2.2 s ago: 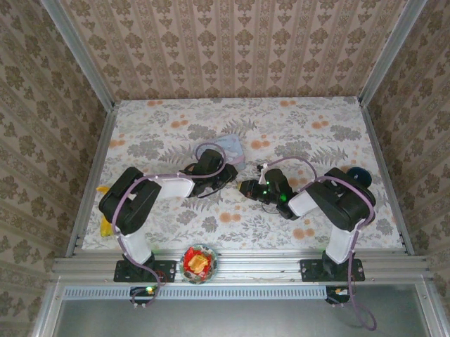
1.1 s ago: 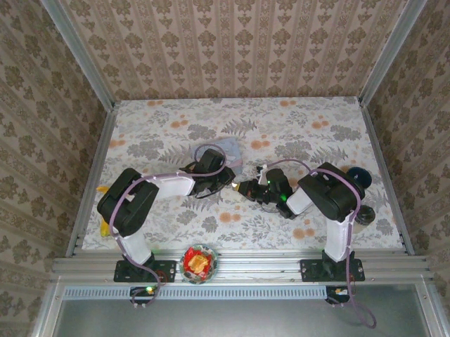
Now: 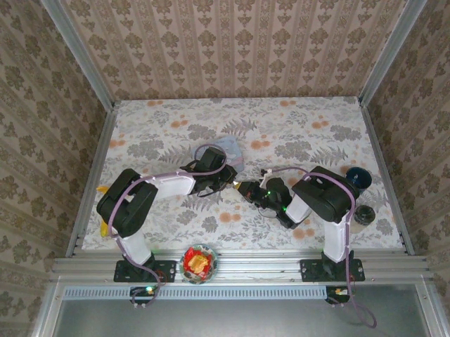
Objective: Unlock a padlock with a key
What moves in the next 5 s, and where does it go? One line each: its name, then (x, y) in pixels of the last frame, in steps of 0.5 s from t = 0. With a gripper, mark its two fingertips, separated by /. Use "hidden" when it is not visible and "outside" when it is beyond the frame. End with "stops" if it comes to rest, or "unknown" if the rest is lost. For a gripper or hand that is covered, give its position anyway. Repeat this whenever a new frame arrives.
robot's left gripper: (233, 178)/(237, 173) (233, 178)/(237, 173) (233, 177)/(237, 172) (234, 176)/(238, 170) (235, 175)/(239, 170) (238, 176)/(242, 171) (239, 177)/(243, 172) (239, 177)/(243, 172) (240, 177)/(244, 172) (241, 177)/(245, 172) (241, 180)/(251, 168)
robot's right gripper: (238, 184)/(238, 184) (236, 182)/(236, 182) (236, 180)/(236, 180) (237, 179)/(237, 179) (237, 178)/(237, 179) (239, 179)/(243, 181) (244, 180)/(248, 182) (244, 183)/(247, 184) (243, 183)/(247, 184) (242, 180)/(243, 181) (241, 178)/(242, 179)

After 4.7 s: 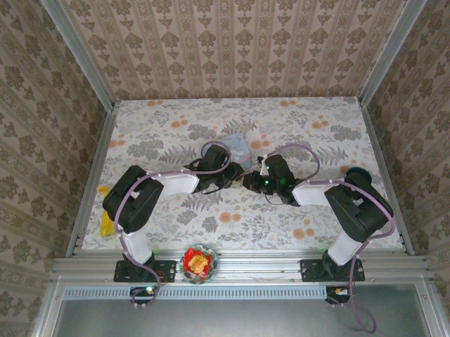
small silver key: (243, 180) hidden hidden hidden hidden hidden hidden hidden hidden (235, 187) hidden
robot's left gripper: (241, 176)/(245, 171) (240, 183)/(251, 169) (229, 185)/(240, 172) (229, 175)/(237, 168) (227, 174)/(236, 166) (231, 169)/(240, 161) (232, 165)/(236, 162) (233, 163)/(233, 163) (232, 168)/(233, 167) (233, 180)/(234, 179) (234, 180)/(234, 180)
robot's right gripper: (242, 180)/(242, 180) (240, 179)/(241, 179) (239, 179)/(239, 179) (239, 175)/(239, 175) (238, 174)/(238, 174) (237, 173)/(237, 173) (236, 172)/(236, 172) (234, 170)/(239, 173) (240, 173)/(246, 174) (240, 188)/(246, 186) (234, 189)/(239, 186)

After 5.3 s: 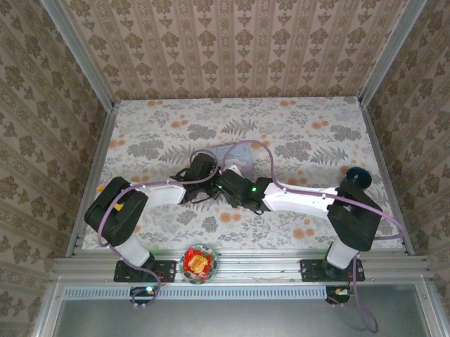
robot's left gripper: (234, 180)/(234, 180) (234, 180)/(235, 180) (234, 180)/(235, 179) (234, 178)/(234, 177) (234, 177)/(235, 176) (234, 179)/(237, 173) (227, 190)/(238, 171) (211, 176)/(224, 160) (195, 157)/(216, 148) (187, 163)/(209, 156) (183, 162)/(205, 156)
robot's right gripper: (232, 190)/(238, 187) (234, 189)/(239, 186) (233, 186)/(235, 184) (235, 184)/(235, 184) (235, 183)/(235, 183) (236, 181)/(236, 181) (238, 181)/(239, 181) (240, 183)/(242, 183) (243, 178)/(249, 180) (236, 176)/(247, 177) (232, 178)/(243, 178)

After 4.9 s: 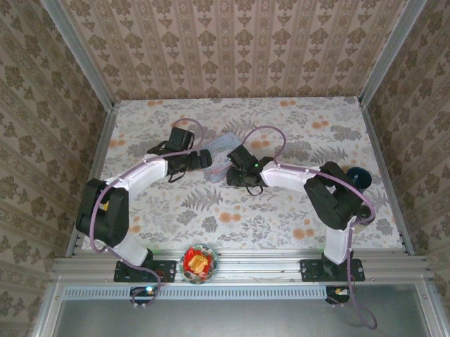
light blue cartoon tin box: (224, 157) (224, 157) (224, 157) (224, 156) (223, 156) (222, 156) (220, 156) (218, 156) (215, 156) (213, 156) (211, 156)
robot's right gripper: (232, 177)/(243, 177) (233, 181)/(244, 180) (236, 180)/(242, 179) (237, 179)/(242, 179) (236, 179)/(242, 179) (236, 176)/(241, 177) (235, 174)/(240, 175) (233, 166)/(238, 168) (233, 165)/(238, 167) (243, 176)/(248, 178) (252, 184)/(257, 185)

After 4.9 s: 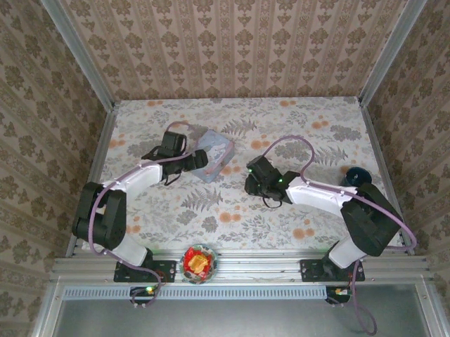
light blue cartoon tin box: (211, 156) (218, 155) (227, 154) stops
robot's left gripper: (182, 162)/(204, 155) (191, 159)/(209, 152) (204, 140)/(218, 133) (207, 139)/(222, 131) (185, 142)/(201, 132) (160, 148)/(178, 139) (146, 162)/(166, 151) (135, 166)/(156, 155) (121, 176)/(143, 163) (119, 175)/(143, 163) (122, 168)/(147, 161)
robot's right gripper: (250, 183)/(255, 184) (254, 186)/(259, 187) (257, 191)/(263, 191) (265, 195)/(271, 195) (277, 188)/(283, 189) (272, 183)/(278, 183) (268, 181)/(279, 181) (272, 169)/(287, 169) (292, 167)/(320, 170) (303, 170)/(331, 172) (303, 164)/(331, 164)

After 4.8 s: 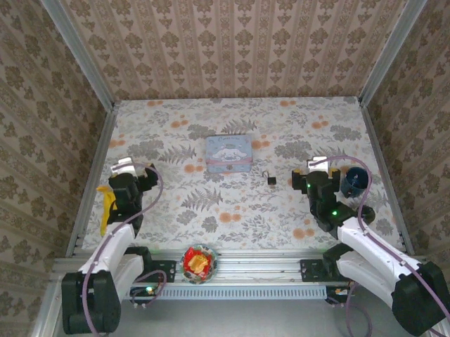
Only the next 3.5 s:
robot's left gripper: (121, 170)/(146, 162) (126, 164)/(151, 160) (134, 161)/(159, 160) (140, 152)/(164, 153) stops
robot's right gripper: (302, 169)/(330, 168) (306, 159)/(335, 160) (308, 160)/(335, 161) (308, 158)/(335, 160) (308, 158)/(333, 160) (304, 150)/(329, 150) (297, 153)/(321, 151) (297, 153)/(320, 151)

